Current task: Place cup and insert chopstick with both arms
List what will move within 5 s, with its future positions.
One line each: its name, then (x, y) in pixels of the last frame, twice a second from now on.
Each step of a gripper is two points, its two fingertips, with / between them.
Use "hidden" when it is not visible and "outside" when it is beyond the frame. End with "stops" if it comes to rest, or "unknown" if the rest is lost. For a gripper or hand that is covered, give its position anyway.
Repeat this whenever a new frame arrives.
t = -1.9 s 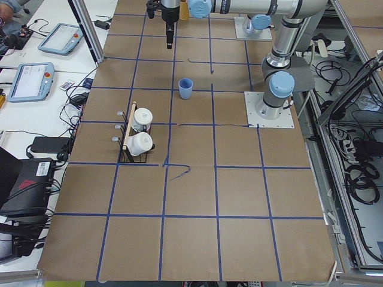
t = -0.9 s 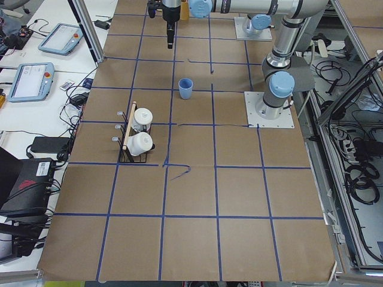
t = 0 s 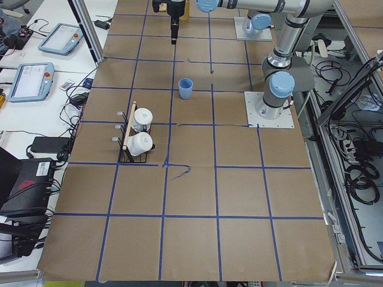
blue cup: (186, 88) (186, 88) (186, 88) (186, 88) (186, 88) (186, 88) (183, 84) (179, 65) (177, 50) (178, 45) (177, 44)
robot's left gripper: (174, 46)/(174, 35) (175, 50)/(175, 38) (179, 72)/(177, 60) (181, 91)/(179, 79) (186, 96)/(183, 84) (187, 98)/(185, 87) (186, 90)/(186, 88) (179, 69)/(179, 69) (179, 52)/(179, 52) stops

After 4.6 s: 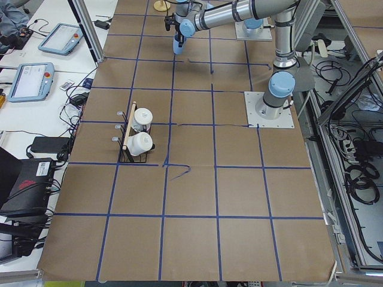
blue cup: (178, 44) (177, 44) (176, 44) (177, 48) (179, 55) stops
robot's left gripper: (180, 49)/(180, 49) (180, 50)/(180, 50) (177, 46)/(177, 46) (176, 57)/(176, 57) (180, 60)/(180, 59) (180, 59)/(180, 59) (181, 59)/(181, 58) (177, 55)/(178, 50) (170, 48)/(170, 37) (171, 52)/(172, 40) (177, 50)/(178, 38)

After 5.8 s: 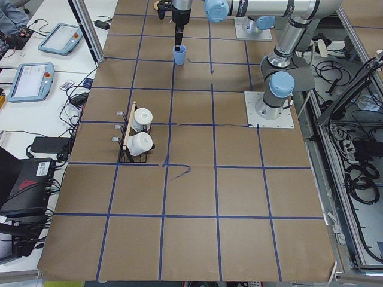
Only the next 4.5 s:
pink chopstick: (177, 11) (178, 24) (183, 26) (188, 27) (187, 35) (185, 44) (183, 51) stops
robot's right gripper: outside (193, 10)/(193, 9) (197, 16)/(196, 16) (199, 19)/(199, 18) (200, 21)/(199, 20) (200, 23)/(198, 19) (197, 16)/(195, 11) outside outside outside

